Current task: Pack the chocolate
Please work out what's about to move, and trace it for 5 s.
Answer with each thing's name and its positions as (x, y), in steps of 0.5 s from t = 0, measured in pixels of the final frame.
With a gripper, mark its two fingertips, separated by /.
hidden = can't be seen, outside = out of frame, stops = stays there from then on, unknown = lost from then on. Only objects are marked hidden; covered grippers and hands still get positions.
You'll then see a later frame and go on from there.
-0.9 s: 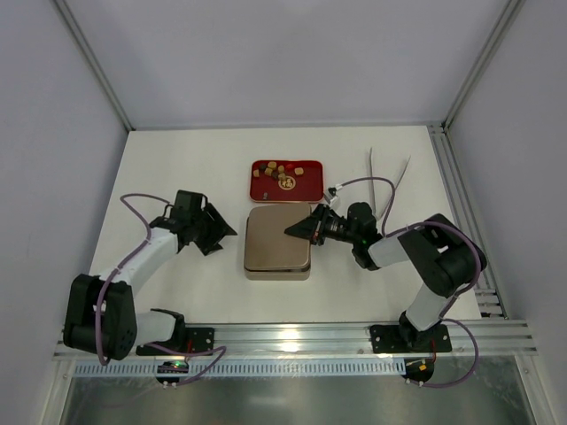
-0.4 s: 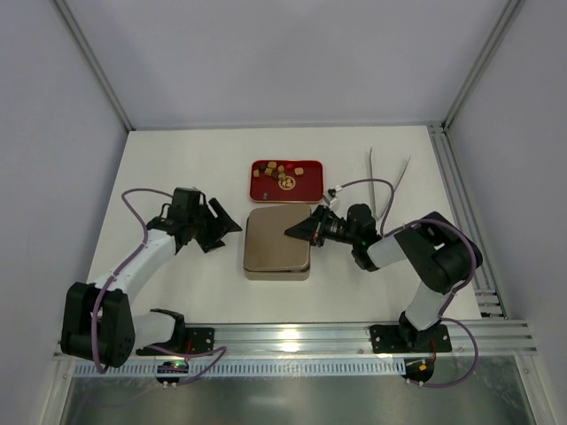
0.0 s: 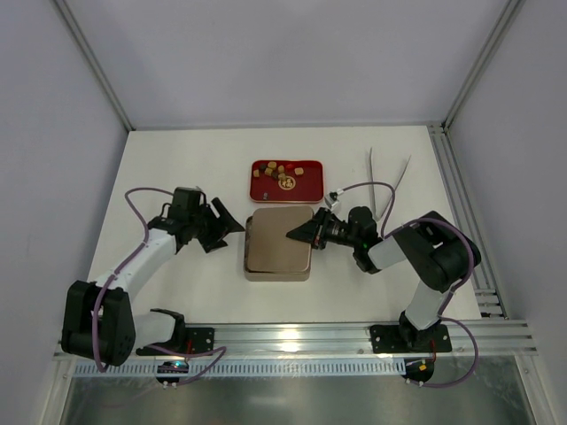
robot's left gripper: (227, 243)/(243, 229) (228, 244)/(244, 230) (229, 244)/(244, 230) (232, 245)/(248, 232) (235, 244)/(252, 230) (238, 244)/(255, 229) (240, 246)/(257, 231) stops
robot's right gripper: (287, 234)/(288, 236) (296, 233)/(297, 236) (303, 234)/(305, 238) (307, 235)/(312, 238) (307, 237)/(313, 240) (303, 237)/(310, 240) (298, 239)/(306, 241) (295, 239)/(305, 241) (292, 243)/(305, 243) (290, 250)/(308, 248) (289, 254)/(309, 250)

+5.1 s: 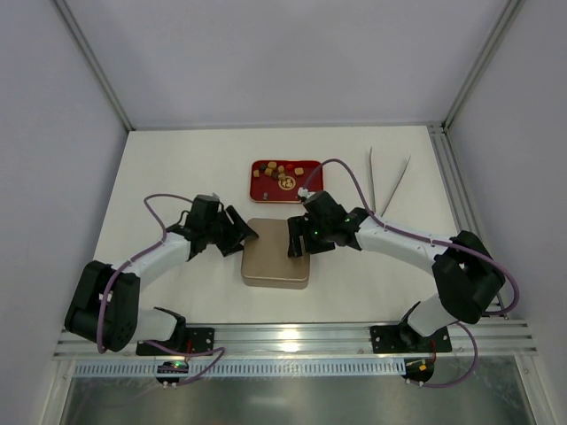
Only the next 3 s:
robot's left gripper: (245, 247)/(257, 236) (245, 246)/(255, 237) (245, 244)/(253, 236) (245, 243)/(253, 235) (243, 248)/(256, 238) (240, 240)/(258, 230) (228, 204)/(251, 198)
robot's right gripper: (289, 254)/(309, 250) (289, 255)/(309, 252) (292, 249)/(309, 249) (294, 246)/(309, 248) (298, 244)/(309, 246) (308, 237)/(317, 239) (334, 193)/(355, 193)

